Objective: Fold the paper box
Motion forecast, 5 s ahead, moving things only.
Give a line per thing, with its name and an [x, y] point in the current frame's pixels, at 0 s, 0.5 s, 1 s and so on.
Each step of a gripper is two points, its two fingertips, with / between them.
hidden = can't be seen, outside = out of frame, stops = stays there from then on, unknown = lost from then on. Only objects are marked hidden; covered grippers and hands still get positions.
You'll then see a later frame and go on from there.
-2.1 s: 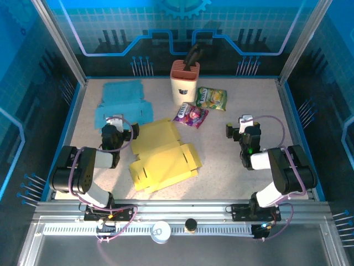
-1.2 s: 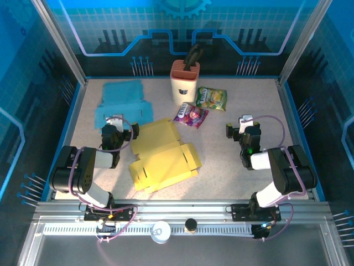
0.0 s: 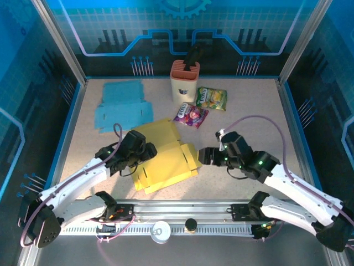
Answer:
yellow paper box: [163, 156] [163, 156] [163, 156] [164, 156] [165, 155] [165, 154] [165, 152] [165, 151] [165, 147] [167, 136] [171, 120]
robot's left gripper: [140, 158]/[153, 151] [133, 159]/[142, 153] [133, 160]/[140, 155] [137, 159]/[142, 156] [139, 158]/[143, 155] [139, 158]/[143, 155] [139, 158]/[143, 155] [139, 157]/[143, 155] [139, 157]/[144, 154] [142, 138]/[156, 137] [138, 123]/[159, 129]
robot's right gripper: [200, 154]/[213, 154] [194, 168]/[205, 172] [194, 166]/[202, 173] [196, 162]/[201, 170] [196, 156]/[201, 163] [201, 158]/[206, 165] [199, 159]/[203, 165] [198, 154]/[200, 157] [198, 152]/[198, 152] [197, 135]/[197, 135] [192, 104]/[192, 104]

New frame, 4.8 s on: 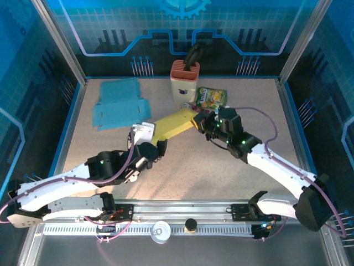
yellow paper box: [169, 129] [176, 107] [190, 101] [197, 101] [199, 104] [204, 112] [205, 115] [207, 118] [207, 121] [206, 125] [203, 128]
robot's left gripper: [143, 133]/[162, 138] [130, 115]/[153, 122] [167, 132]/[185, 148] [190, 128]/[204, 142] [193, 125]/[193, 125] [191, 118]/[192, 118] [197, 126]/[198, 126] [198, 126]/[198, 126] [189, 120]/[203, 136] [174, 130]/[191, 143] [182, 136]/[182, 136]
robot's right gripper: [193, 118]/[193, 118] [193, 89]/[193, 89] [218, 87]/[218, 87] [224, 93]/[224, 93] [227, 97]/[227, 97] [248, 102]/[250, 119] [227, 103]/[232, 116] [217, 103]/[220, 110] [219, 107]/[219, 107] [225, 107]/[225, 107] [223, 102]/[226, 114]

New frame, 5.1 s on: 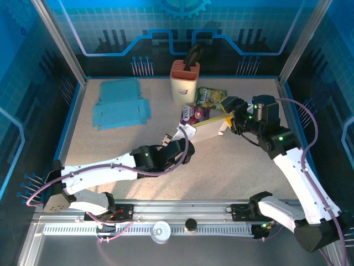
yellow paper box: [202, 129] [205, 123] [205, 123] [207, 121] [210, 119] [211, 126] [212, 133] [215, 144] [213, 144] stops
robot's left gripper: [182, 136]/[183, 136] [182, 136]/[183, 136] [182, 137]/[183, 137] [183, 137]/[183, 137] [176, 134]/[192, 143] [156, 130]/[171, 134] [156, 141]/[169, 141] [159, 147]/[170, 148] [162, 149]/[171, 151] [170, 148]/[178, 151] [175, 148]/[181, 152]
robot's right gripper: [222, 103]/[226, 116] [214, 112]/[221, 124] [207, 110]/[210, 115] [207, 110]/[207, 111] [211, 112]/[211, 112] [226, 117]/[226, 117] [210, 115]/[210, 115] [207, 126]/[207, 126] [204, 127]/[204, 127] stops

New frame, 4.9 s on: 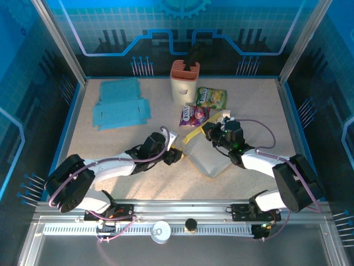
robot's left gripper: [174, 147]/[181, 152] [178, 149]/[184, 154] [181, 150]/[184, 152] [183, 149]/[185, 151] [185, 148]/[188, 150] [187, 146]/[190, 148] [187, 144]/[192, 146] [187, 141]/[193, 143] [186, 138]/[190, 139] [186, 136]/[191, 138] [186, 134]/[189, 135]

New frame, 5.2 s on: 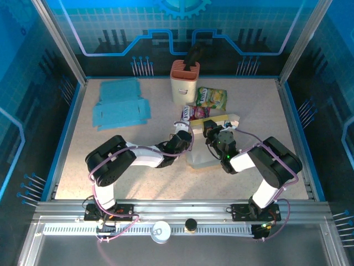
yellow paper box: [211, 141] [211, 141] [210, 140] [210, 139] [204, 140] [195, 144] [186, 148] [180, 150] stops
robot's left gripper: [187, 133]/[188, 133] [187, 131]/[189, 132] [187, 128]/[191, 129] [187, 127]/[188, 127] [183, 132]/[183, 132] [166, 140]/[167, 140] [160, 142]/[160, 142] [154, 142]/[154, 142] [155, 139]/[155, 139] [158, 139]/[158, 139] [157, 138]/[158, 138]
robot's right gripper: [204, 121]/[204, 121] [204, 120]/[204, 120] [204, 120]/[204, 120] [204, 120]/[204, 120] [201, 121]/[203, 132] [210, 121]/[215, 132] [214, 122]/[220, 129] [207, 120]/[214, 125] [214, 130]/[219, 131] [209, 132]/[214, 133] [205, 134]/[209, 133]

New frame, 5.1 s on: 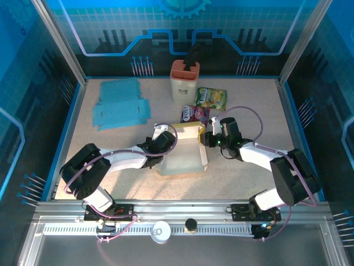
yellow paper box: [180, 149] [180, 149] [180, 149] [181, 148] [181, 147] [182, 147] [183, 145] [185, 147] [187, 146] [188, 143] [189, 142]
robot's left gripper: [158, 138]/[158, 138] [158, 138]/[158, 138] [158, 138]/[158, 138] [158, 138]/[158, 138] [158, 138]/[158, 138] [158, 138]/[158, 138] [158, 138]/[158, 138] [160, 138]/[160, 138] [164, 137]/[164, 137] [164, 135]/[164, 135] [164, 134]/[164, 134]
robot's right gripper: [201, 136]/[206, 135] [201, 137]/[207, 135] [198, 134]/[202, 132] [196, 134]/[200, 132] [195, 131]/[201, 128] [198, 128]/[199, 128] [198, 126]/[198, 126] [202, 130]/[202, 130] [202, 127]/[205, 127] [199, 124]/[204, 124] [203, 123]/[204, 123]

